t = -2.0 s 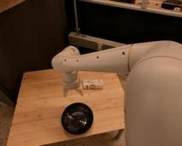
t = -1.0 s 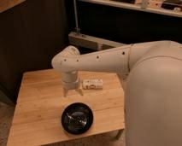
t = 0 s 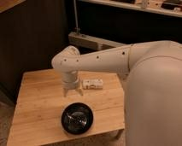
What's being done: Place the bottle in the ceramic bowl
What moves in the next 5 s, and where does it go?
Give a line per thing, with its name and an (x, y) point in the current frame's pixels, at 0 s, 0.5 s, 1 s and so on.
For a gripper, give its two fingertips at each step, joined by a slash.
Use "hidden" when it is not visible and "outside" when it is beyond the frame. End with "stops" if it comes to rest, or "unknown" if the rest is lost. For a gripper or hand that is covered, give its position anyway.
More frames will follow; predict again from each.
robot's right gripper: (64, 95)/(82, 93) (65, 95)/(82, 93) (70, 84)/(87, 82) (75, 78)/(91, 77) (78, 75)/(93, 72) (81, 77)/(90, 71) (85, 79)/(87, 71) (84, 81)/(86, 72) (84, 83)/(85, 72) (84, 83)/(85, 72) (84, 84)/(85, 70)

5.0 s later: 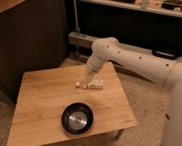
small white-labelled plastic bottle: (90, 84) (90, 84) (90, 84) (90, 84) (90, 84) (90, 84) (90, 84) (90, 85) (88, 88) (87, 93) (86, 102)
robot's right gripper: (84, 84)/(85, 70) (88, 78)/(86, 62) (91, 71)/(89, 57) (93, 77)/(91, 64) (95, 82)/(94, 70) (95, 85)/(94, 74) (94, 88)/(93, 77) (94, 89)/(93, 82) (93, 85)/(93, 85) (92, 89)/(92, 88) (92, 99)/(92, 98)

